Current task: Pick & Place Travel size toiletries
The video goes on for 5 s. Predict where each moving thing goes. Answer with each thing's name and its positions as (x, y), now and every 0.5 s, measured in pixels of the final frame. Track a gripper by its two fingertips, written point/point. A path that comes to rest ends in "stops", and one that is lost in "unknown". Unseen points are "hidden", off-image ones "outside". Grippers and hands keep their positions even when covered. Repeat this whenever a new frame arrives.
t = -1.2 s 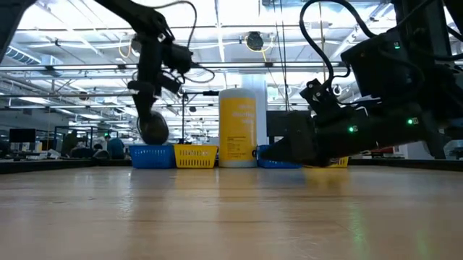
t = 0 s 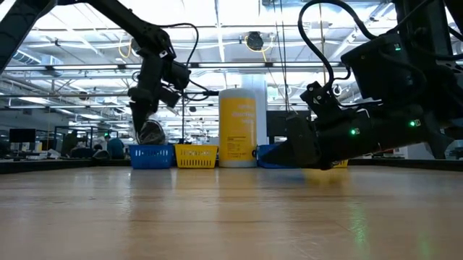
robot's left gripper: (137, 133)/(135, 132) (135, 121)/(135, 121) (164, 133)/(167, 132) (149, 145)/(149, 145) (118, 139)/(119, 139) (138, 155)/(138, 155) (128, 154)/(128, 154) (149, 128)/(149, 128) (159, 111)/(159, 111) stops
robot's right gripper: (269, 159)/(274, 159) (269, 159)/(275, 160) (269, 159)/(275, 160) (269, 159)/(275, 160) (270, 160)/(275, 160) (270, 160)/(275, 160) (270, 160)/(275, 160) (260, 148)/(262, 151) (321, 94)/(320, 97) (357, 63)/(357, 64) (371, 66)/(371, 66)

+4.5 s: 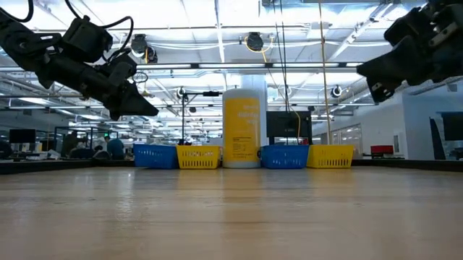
robot's left gripper: (160, 112)/(160, 112) (160, 112)/(160, 112) (159, 107)/(159, 107) (137, 83)/(137, 82) (130, 72)/(129, 72) (119, 76)/(119, 76) (114, 70)/(114, 69) (110, 66)/(109, 66) stops
robot's right gripper: (357, 63)/(357, 64) (371, 66)/(371, 66) (373, 71)/(373, 71) (373, 71)/(373, 71) (373, 71)/(373, 71) (373, 71)/(373, 71) (373, 71)/(372, 71) (373, 71)/(372, 71) (373, 71)/(372, 71) (368, 71)/(367, 72) (367, 74)/(367, 74)

